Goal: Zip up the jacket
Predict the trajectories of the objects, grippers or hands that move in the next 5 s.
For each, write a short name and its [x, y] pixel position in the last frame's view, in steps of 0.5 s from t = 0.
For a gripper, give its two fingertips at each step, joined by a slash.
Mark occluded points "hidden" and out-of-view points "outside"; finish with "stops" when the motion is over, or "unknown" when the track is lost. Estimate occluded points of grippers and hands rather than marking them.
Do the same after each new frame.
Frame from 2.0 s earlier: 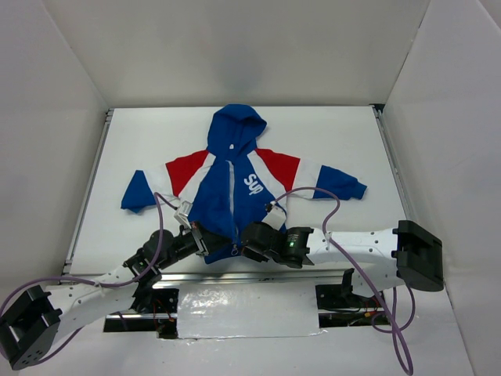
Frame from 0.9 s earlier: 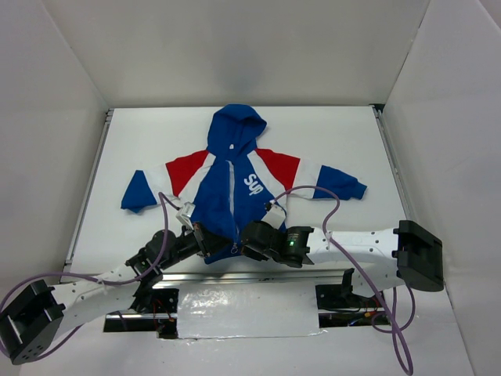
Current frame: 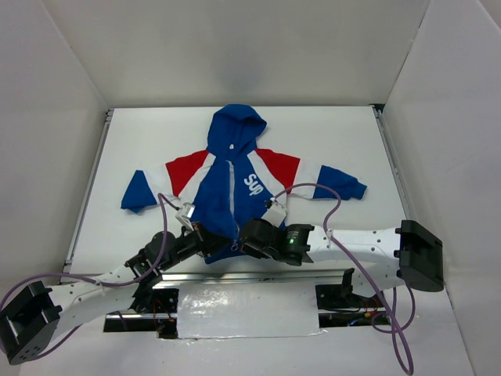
robot's right gripper: [242, 245]/[242, 245] [243, 244]/[243, 244] [242, 243]/[242, 243] [241, 242]/[241, 242] [242, 241]/[242, 241] [244, 240]/[244, 240] [244, 239]/[244, 239] [240, 241]/[240, 241] [244, 235]/[244, 235] stops

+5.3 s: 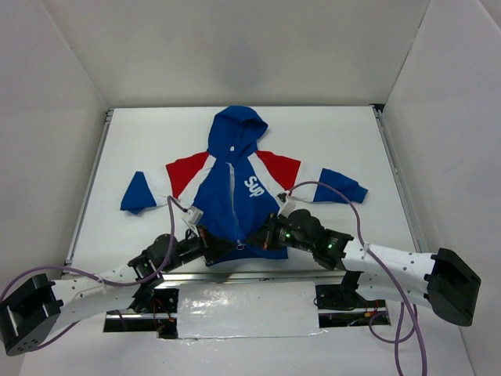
blue, red and white hooded jacket: [240, 186] [242, 190] [242, 191] [242, 192] [242, 193] stops
robot's right gripper: [246, 240]/[246, 240] [240, 244]/[244, 243] [241, 248]/[247, 245] [246, 247]/[253, 243] [247, 246]/[250, 244] [242, 254]/[247, 249] [244, 249]/[247, 246] stops

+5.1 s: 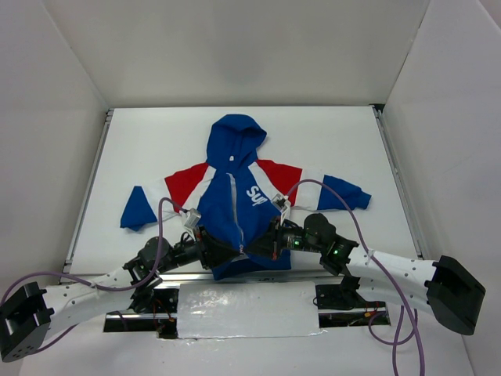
robot's right gripper: [245, 249]/[245, 249] [245, 249]/[245, 249] [245, 250]/[245, 250] [246, 250]/[246, 250] [245, 251]/[245, 251] [245, 250]/[245, 250] [247, 248]/[247, 248] [248, 245]/[248, 245] [248, 242]/[248, 242] [248, 239]/[248, 239] [250, 238]/[254, 233]

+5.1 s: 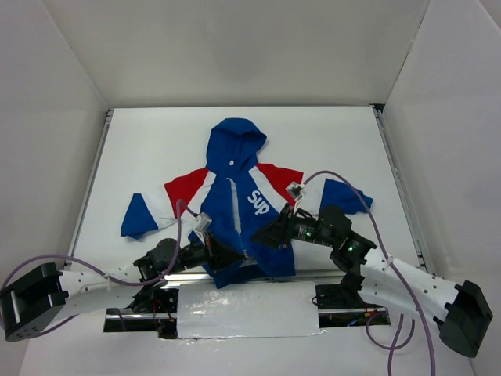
robot's right gripper: [251, 237]/[256, 232] [251, 270]/[254, 265] [246, 268]/[251, 264] [244, 264]/[248, 261] [244, 265]/[247, 263] [245, 263]/[247, 263] [244, 264]/[248, 262] [243, 262]/[246, 261] [245, 261]/[245, 261] [239, 256]/[239, 256] [234, 243]/[234, 243]

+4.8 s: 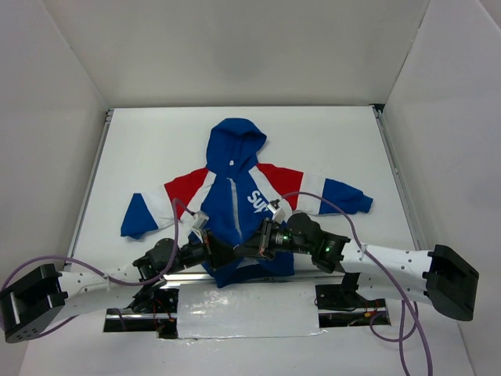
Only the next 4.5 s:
blue, red and white hooded jacket: [243, 203] [243, 202] [241, 203] [238, 185] [233, 173] [231, 176] stops
robot's left gripper: [243, 253]/[243, 253] [242, 251]/[242, 251] [242, 252]/[242, 252] [242, 250]/[242, 250] [234, 237]/[234, 238] [222, 257]/[240, 263] [168, 203]/[192, 189] [100, 211]/[124, 189] [97, 219]/[124, 200] [100, 220]/[127, 202]
robot's right gripper: [235, 251]/[235, 251] [235, 238]/[235, 238] [235, 210]/[235, 210] [228, 127]/[228, 127] [223, 102]/[223, 102] [242, 81]/[249, 94] [285, 91]/[305, 100] [339, 181]/[364, 187] [351, 205]/[375, 212] [354, 205]/[379, 212]

